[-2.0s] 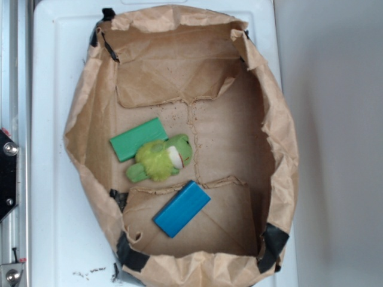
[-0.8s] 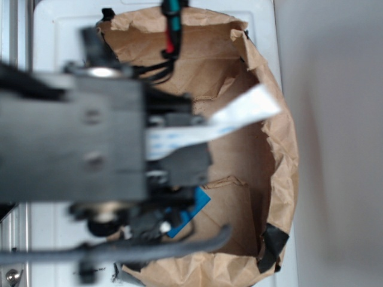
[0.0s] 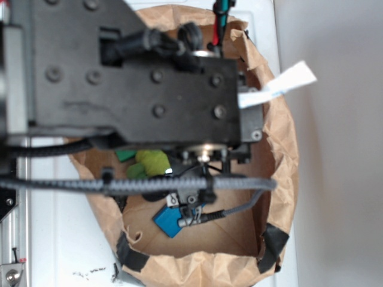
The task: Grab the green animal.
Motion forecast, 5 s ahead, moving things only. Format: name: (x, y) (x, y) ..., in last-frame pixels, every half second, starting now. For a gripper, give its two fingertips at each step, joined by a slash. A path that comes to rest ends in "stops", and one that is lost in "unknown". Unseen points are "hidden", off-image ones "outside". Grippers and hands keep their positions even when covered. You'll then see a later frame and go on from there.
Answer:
green plush frog: (160, 158) (160, 158) (160, 158) (160, 158) (160, 158) (152, 159) (139, 160) stops
green rectangular block: (139, 139) (139, 139) (139, 139) (139, 139) (139, 139) (138, 137) (137, 133) (136, 132) hidden hidden hidden
black robot gripper: (181, 200)/(169, 127) (164, 191)/(153, 122) (161, 189)/(150, 126) (173, 185)/(161, 124) (184, 180)/(172, 122) (181, 179)/(168, 121) (166, 180)/(154, 123) (150, 187)/(138, 127) (136, 195)/(126, 133) (136, 196)/(124, 134) (131, 199)/(118, 138)

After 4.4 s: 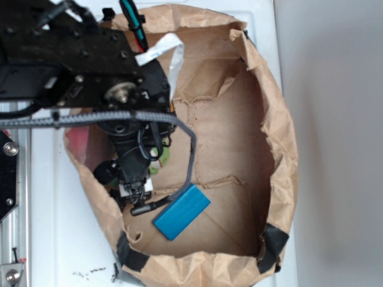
green plush frog: (138, 161) (138, 161) (138, 161) (138, 161) (138, 161) (138, 161) (138, 161) (138, 161) (141, 161) (157, 160) (168, 160)
blue rectangular block: (181, 212) (181, 212) (181, 212) (181, 212) (181, 212) (181, 212) (181, 212) (181, 212) (181, 212) (196, 223) (205, 230)
black robot gripper: (136, 195)/(126, 133) (132, 199)/(119, 137) (127, 202)/(112, 141) (122, 206)/(105, 146) (123, 208)/(106, 148) (124, 209)/(109, 148) (127, 209)/(113, 148) (128, 210)/(113, 149) (150, 209)/(130, 148) (187, 210)/(166, 151) (209, 209)/(187, 152)

